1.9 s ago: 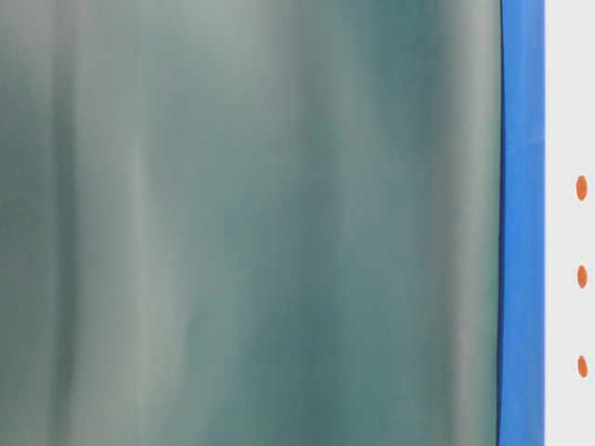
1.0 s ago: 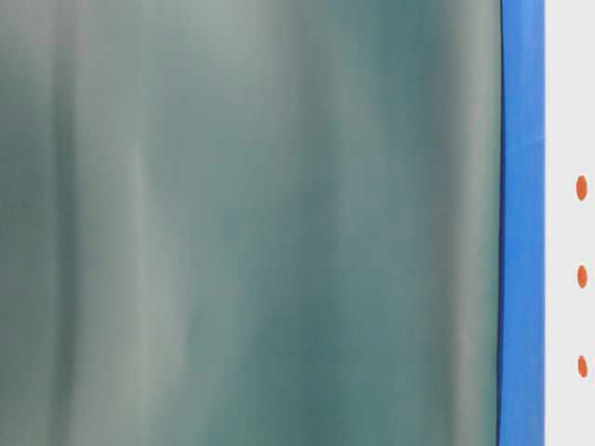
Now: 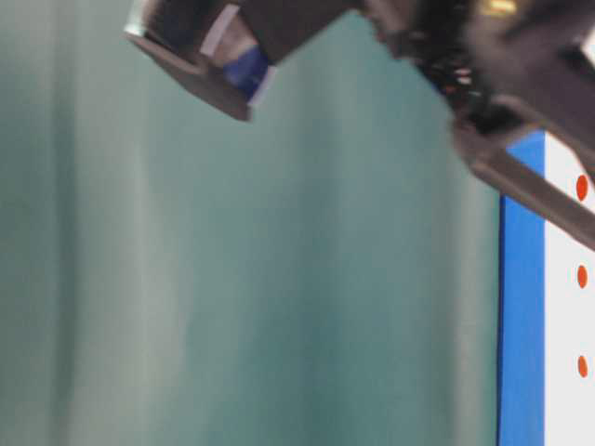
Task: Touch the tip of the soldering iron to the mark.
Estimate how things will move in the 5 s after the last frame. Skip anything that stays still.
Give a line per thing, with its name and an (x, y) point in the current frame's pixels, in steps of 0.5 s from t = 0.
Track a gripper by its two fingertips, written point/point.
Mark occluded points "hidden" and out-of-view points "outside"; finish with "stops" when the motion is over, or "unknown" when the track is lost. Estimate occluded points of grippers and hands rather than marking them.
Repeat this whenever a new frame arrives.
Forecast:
red soldering iron: hidden hidden hidden hidden (532, 297) (504, 290) (453, 275) (422, 258) (442, 231) (447, 220) (449, 216)
black robot gripper: (593, 218)/(593, 265) outside outside outside (580, 244)/(537, 249) (544, 246)/(511, 248) (480, 245)/(461, 244) (441, 234)/(428, 234) (461, 206)/(449, 208) (464, 195)/(453, 197) (466, 190)/(455, 193)

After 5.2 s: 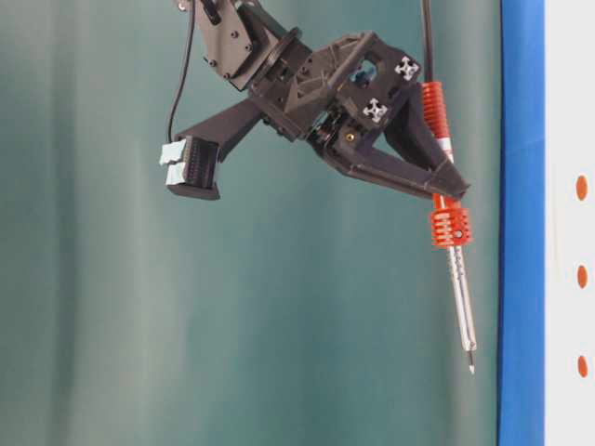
red soldering iron: (449, 216) (450, 216) (521, 211) (538, 211) (542, 213) (542, 213) (543, 214) (486, 214) (397, 212) (388, 172) (396, 120)
black robot gripper: (466, 190)/(455, 193) (466, 190)/(455, 193) (537, 184)/(525, 188) (554, 184)/(542, 188) (559, 186)/(546, 190) (559, 186)/(546, 190) (560, 186)/(547, 190) (503, 187)/(490, 190) (414, 185)/(402, 188) (406, 145)/(394, 148) (413, 93)/(401, 97)

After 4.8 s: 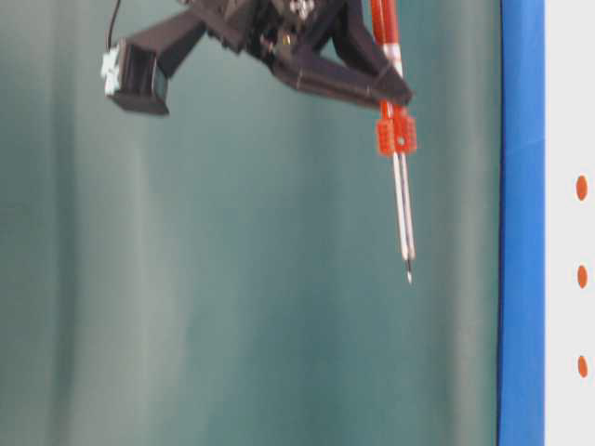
red soldering iron: (395, 125) (398, 115) (400, 107) (433, 114) (498, 127) (543, 132) (545, 129) (547, 126) (542, 125) (535, 125) (411, 143)
black robot gripper: (411, 98)/(400, 101) (415, 87)/(402, 92) (417, 79)/(404, 85) (451, 86)/(438, 91) (515, 99)/(502, 105) (559, 104)/(546, 111) (563, 100)/(549, 106) (564, 96)/(550, 104) (560, 96)/(546, 103) (553, 95)/(540, 103) (429, 116)/(416, 122)

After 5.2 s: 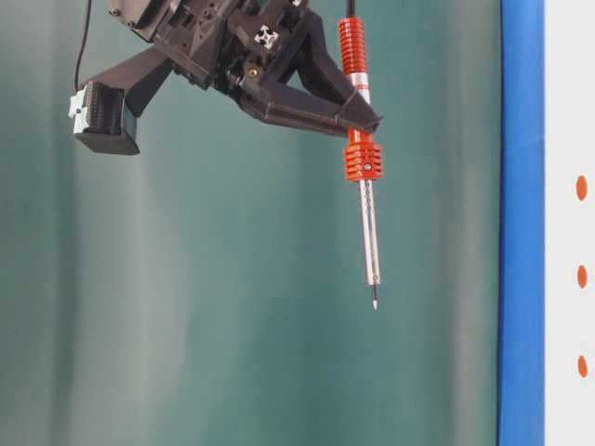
red soldering iron: (363, 151) (364, 149) (373, 71) (374, 32) (378, 25) (377, 26) (448, 33) (489, 34) (530, 35) (547, 35) (547, 35)
black robot gripper: (380, 124)/(367, 129) (381, 121)/(368, 128) (388, 43)/(377, 51) (388, 7)/(377, 12) (392, 0)/(381, 6) (391, 0)/(380, 7) (461, 4)/(450, 13) (504, 4)/(491, 14) (546, 4)/(533, 15) (563, 4)/(549, 15) (563, 4)/(549, 15)

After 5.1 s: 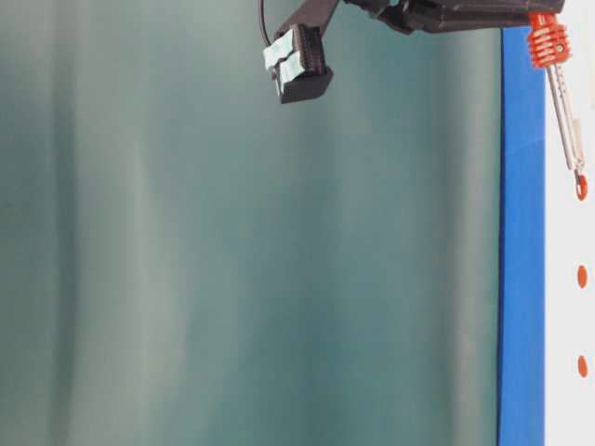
red soldering iron: (547, 35) (546, 35) (451, 33) (370, 30) (363, 25) (363, 11) (394, 0) (448, 0) (487, 55) (506, 247) hidden
black robot gripper: (563, 4)/(549, 15) (563, 4)/(549, 15) (469, 2)/(456, 13) (389, 1)/(376, 10) (384, 0)/(370, 6) (380, 0)/(365, 0) outside outside outside (556, 186)/(516, 200) outside

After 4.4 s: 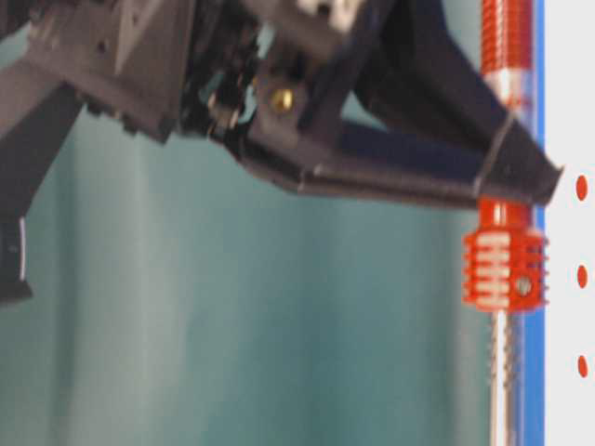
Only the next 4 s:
black robot gripper: (556, 186)/(516, 200) outside outside outside outside outside (593, 177)/(555, 199) (476, 257)/(441, 253) (383, 201)/(374, 199)

